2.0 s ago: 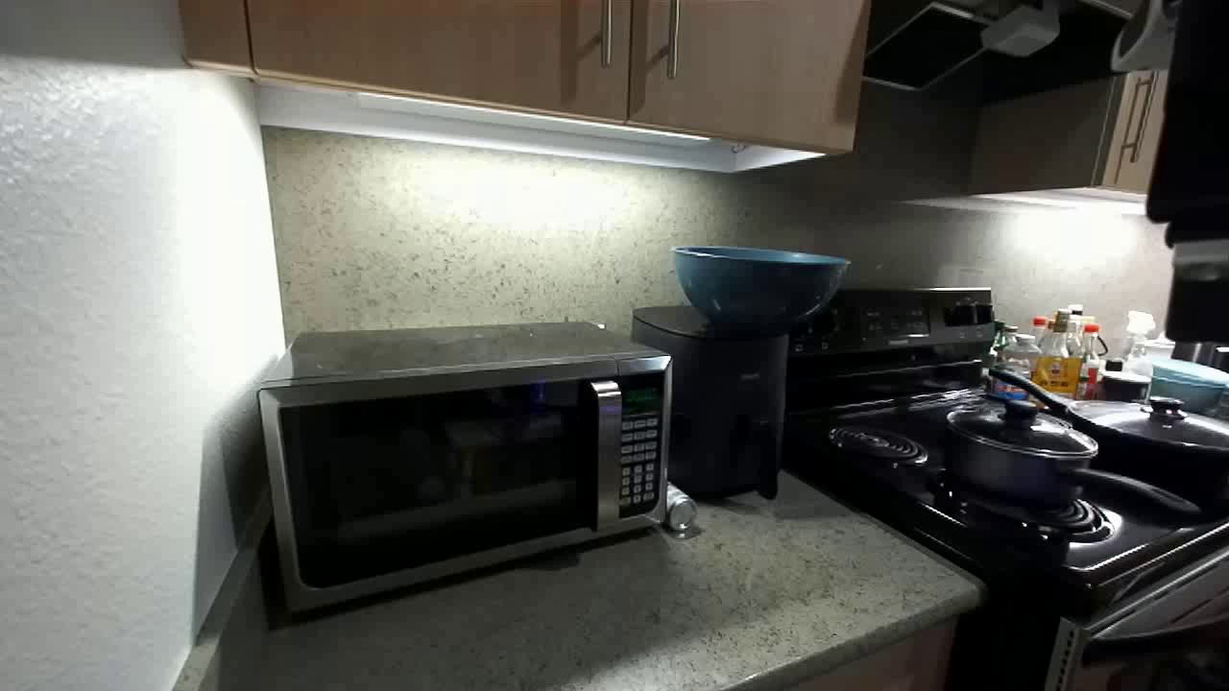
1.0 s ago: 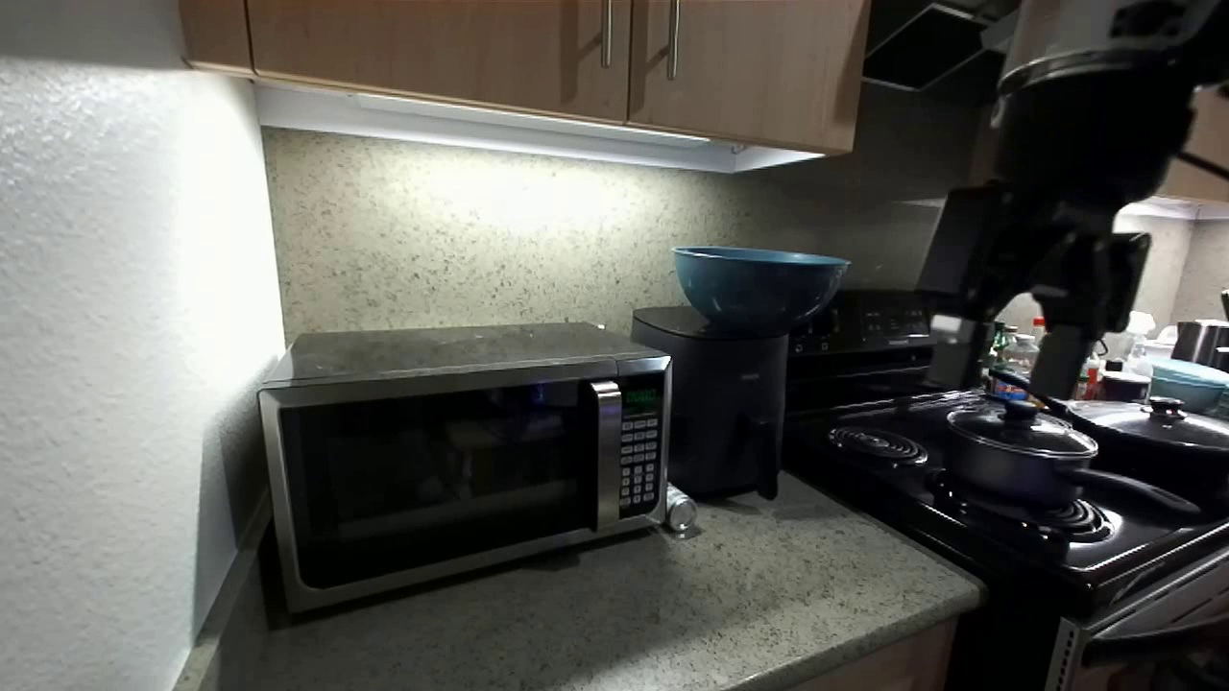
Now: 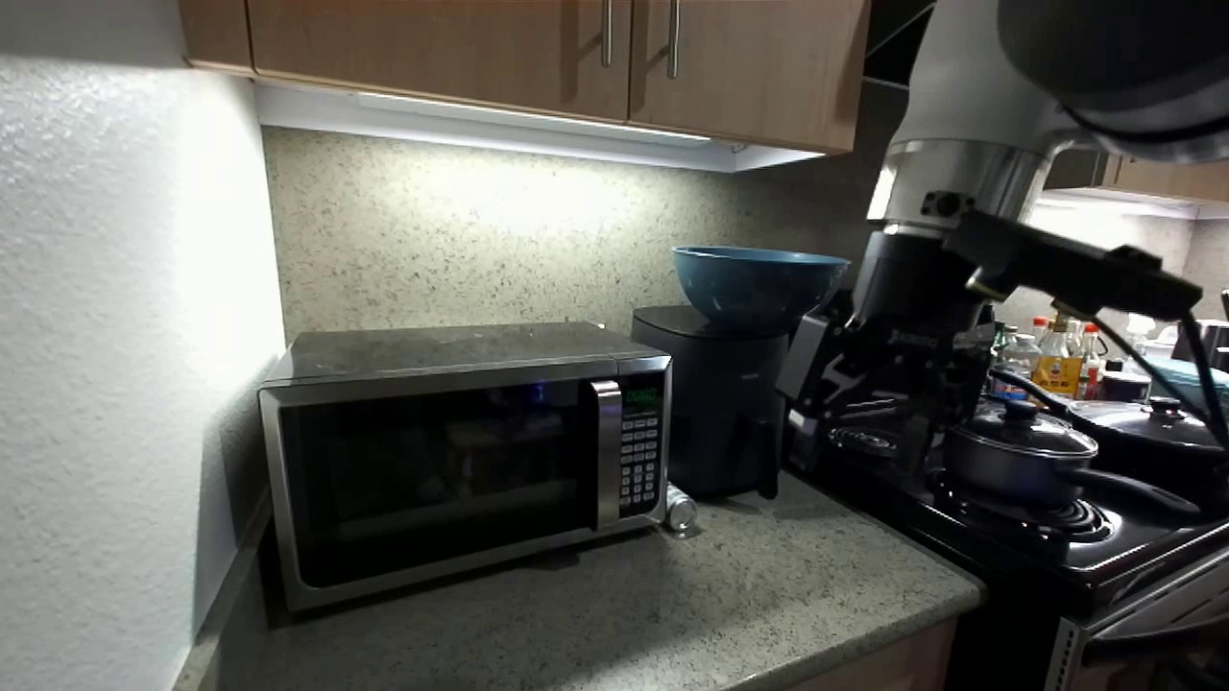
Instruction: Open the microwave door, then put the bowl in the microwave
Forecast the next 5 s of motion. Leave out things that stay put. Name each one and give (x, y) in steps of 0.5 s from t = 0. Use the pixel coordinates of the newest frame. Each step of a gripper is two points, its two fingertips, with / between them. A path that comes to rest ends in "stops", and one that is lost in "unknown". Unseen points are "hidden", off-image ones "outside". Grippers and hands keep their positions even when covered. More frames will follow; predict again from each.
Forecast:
black robot gripper: (799, 464)/(901, 486) (748, 497)/(848, 514) (696, 529)/(794, 543) (651, 484)/(746, 521) (647, 430)/(724, 466) (650, 417)/(719, 448) (627, 429)/(693, 457) (620, 423)/(684, 452) (607, 348)/(667, 377) (585, 357)/(648, 382) (576, 380)/(635, 399)

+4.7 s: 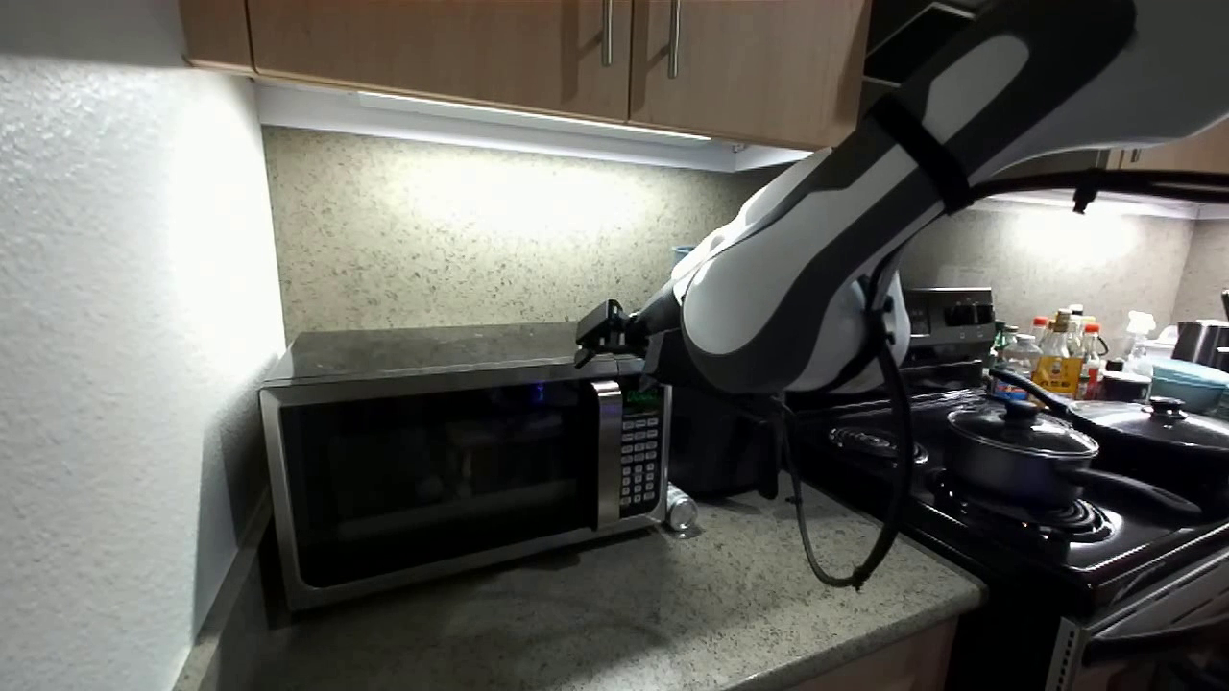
microwave door: (453, 474) (453, 474) (453, 474) (453, 474) (455, 480) (455, 494) (454, 500) (453, 502) (454, 502) (455, 490) (455, 486)
black robot gripper: (578, 365)/(641, 388) (575, 388)/(632, 404) (572, 411)/(622, 420) (580, 409)/(603, 414) (584, 405)/(605, 411) (592, 434)/(611, 437) (594, 449)/(614, 453) (585, 463)/(616, 462) (574, 478)/(628, 474) (606, 440)/(650, 442) (629, 415)/(660, 418)

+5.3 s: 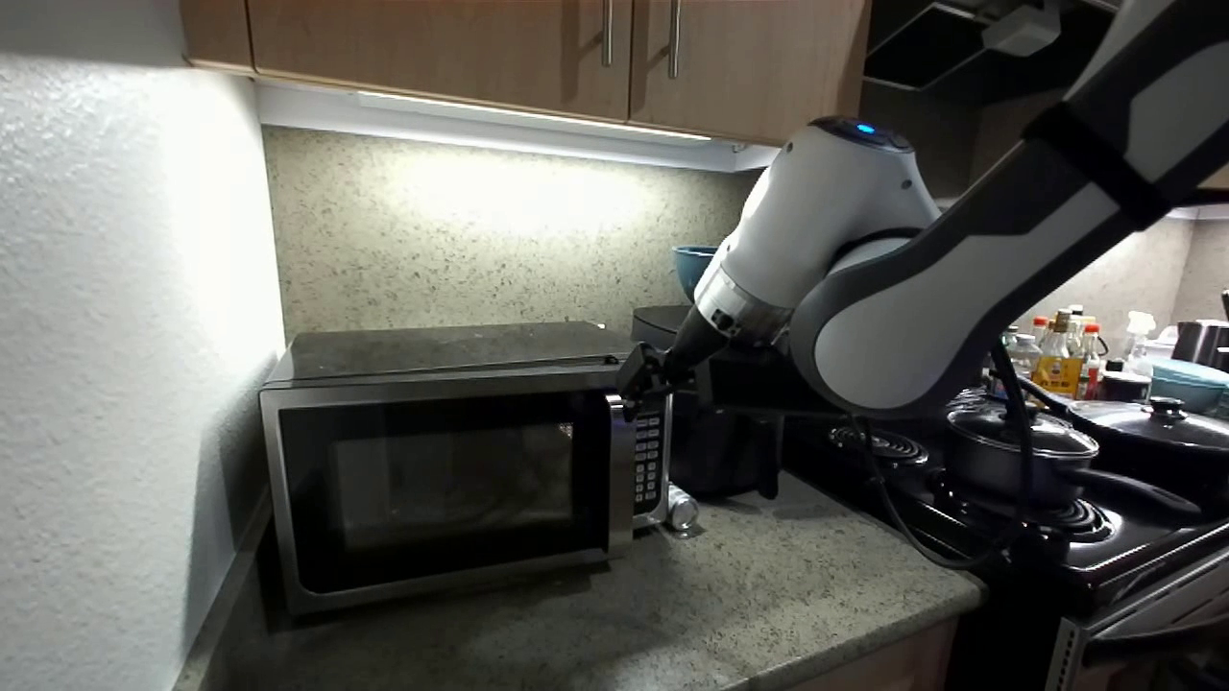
microwave door: (455, 488) (455, 488) (455, 488) (455, 488) (455, 488) (454, 490) (453, 493) (448, 502) (427, 526) (399, 557) (387, 566)
black robot gripper: (628, 415)/(659, 418) (591, 329)/(648, 355) (581, 333)/(640, 358) (573, 342)/(632, 367) (586, 353)/(641, 380) (573, 425)/(644, 432) (571, 458)/(648, 456) (553, 488)/(639, 484) (498, 546)/(603, 536) (404, 627)/(538, 600) (358, 629)/(509, 598)

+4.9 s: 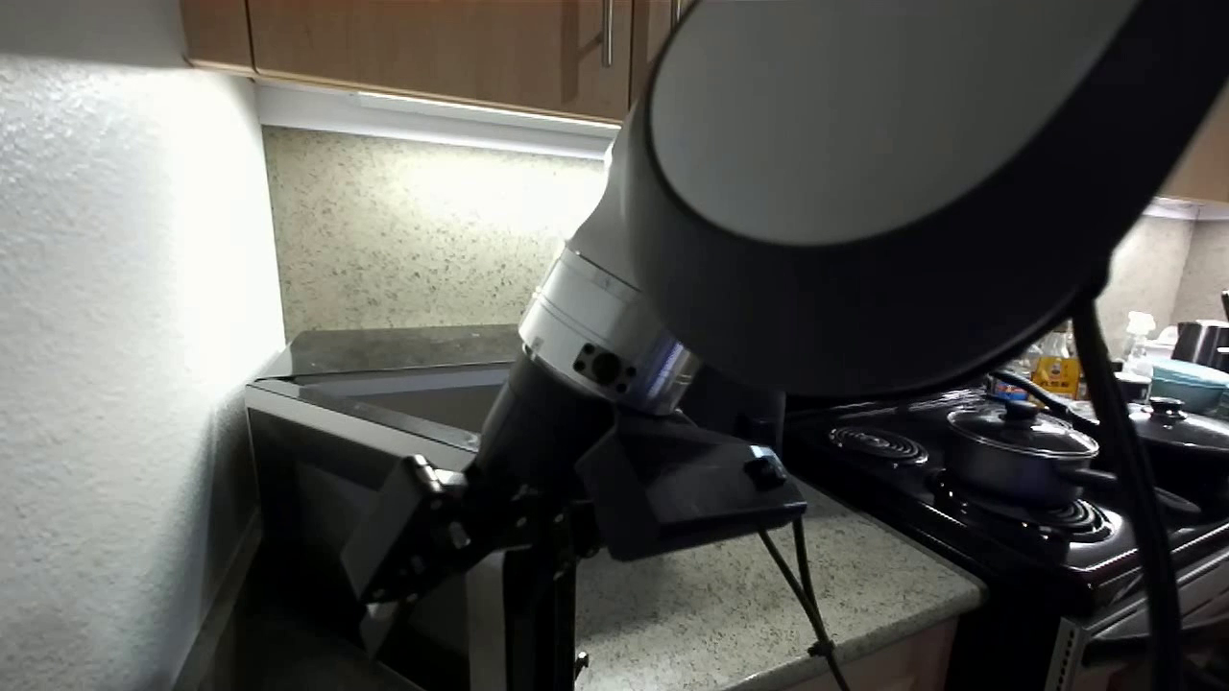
microwave door: (390, 564) (370, 577) (355, 584) stops
black robot gripper: (371, 647)/(515, 610) (272, 508)/(470, 515) (234, 284)/(453, 364) (444, 216)/(575, 299) (632, 214)/(701, 282) (720, 224)/(775, 282) (782, 235)/(833, 287) (828, 238)/(878, 288) (829, 230)/(877, 280) (830, 221)/(877, 270) (820, 232)/(868, 278)

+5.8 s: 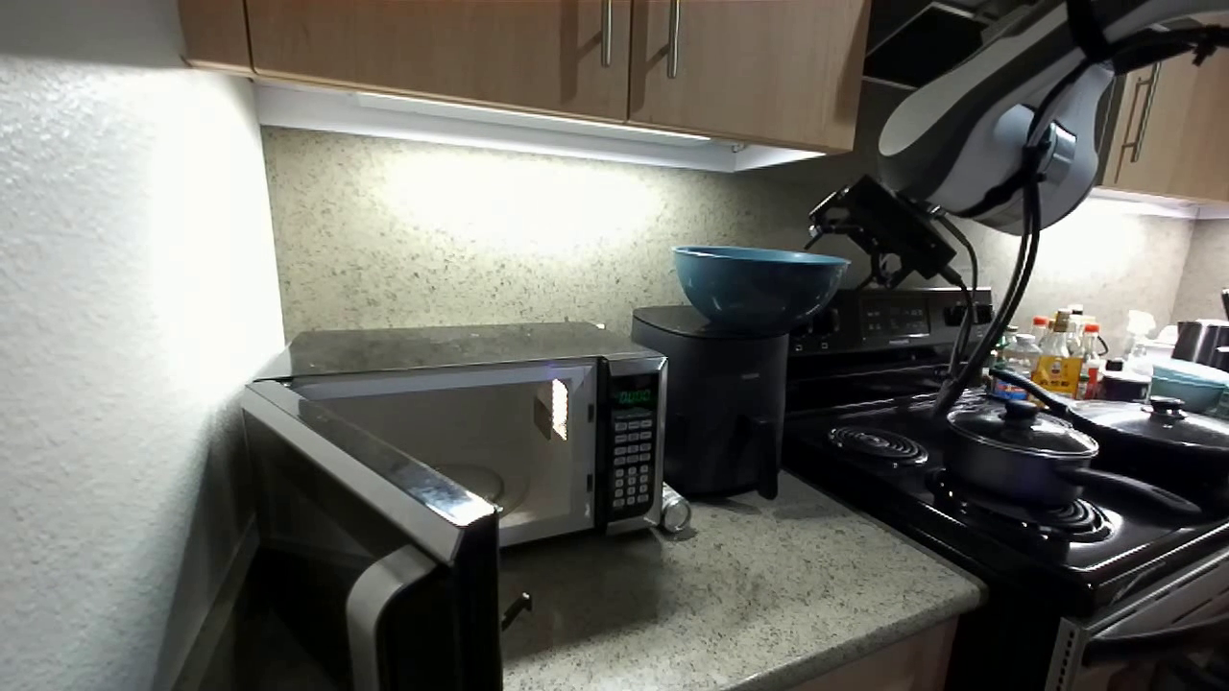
microwave door: (357, 583) (357, 583) (357, 583) (357, 583) (357, 583) (357, 583) (357, 583) (357, 583) (357, 583) (337, 590) (285, 601)
large blue bowl: (761, 286) (758, 286) (725, 280) (653, 269) (651, 272) (603, 429) (588, 501) (562, 503) (538, 490) (500, 495) (458, 491)
black robot gripper: (805, 250)/(855, 292) (808, 263)/(838, 291) (794, 258)/(806, 274) (749, 246)/(759, 253) (751, 254)/(760, 262) (714, 367)/(727, 376) (700, 423)/(712, 432) (678, 440)/(691, 450) (659, 440)/(672, 450) (626, 447)/(639, 457) (591, 446)/(603, 456)

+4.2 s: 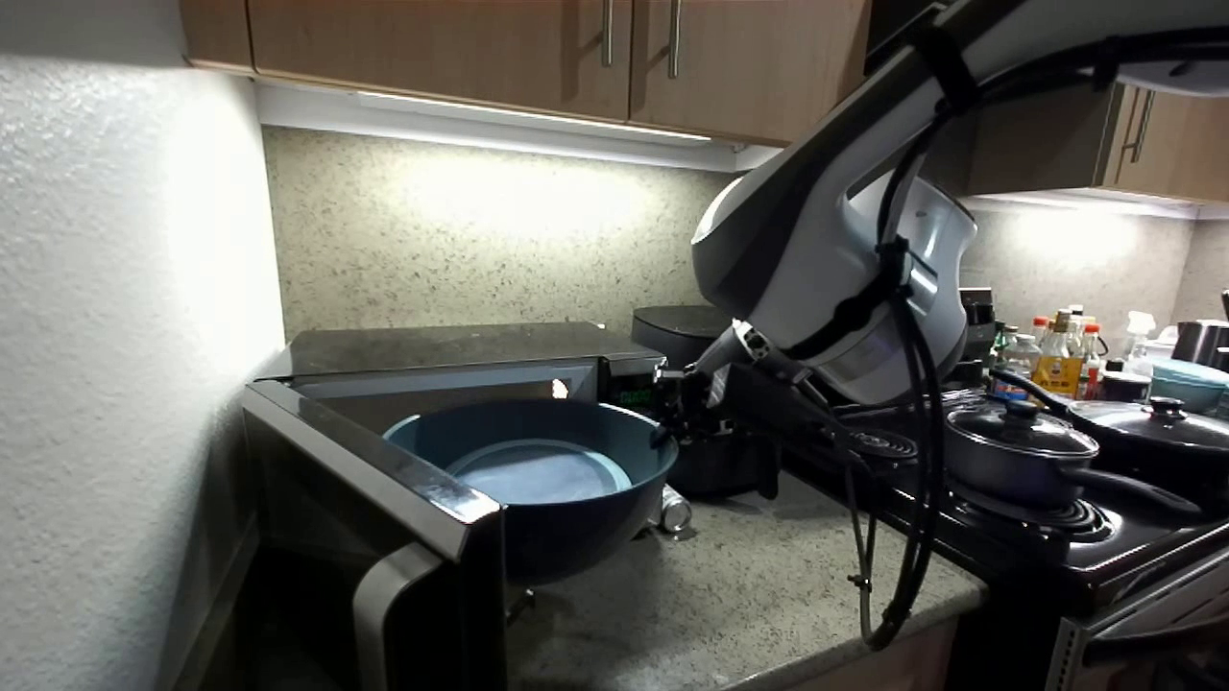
microwave door: (357, 583) (322, 594) (260, 605) (239, 608) stops
large blue bowl: (532, 488) (480, 498) (444, 487) (461, 472) (466, 467) (471, 489) (451, 461) (444, 461) (429, 463) (425, 450) (433, 457)
black robot gripper: (653, 440)/(666, 449) (609, 451)/(622, 460) (578, 443)/(590, 453) (585, 423)/(597, 434) (584, 417)/(595, 428) (586, 442)/(598, 454) (561, 418)/(573, 429) (547, 425)/(559, 437) (529, 431)/(540, 443) (520, 429)/(531, 440) (508, 451)/(520, 463)

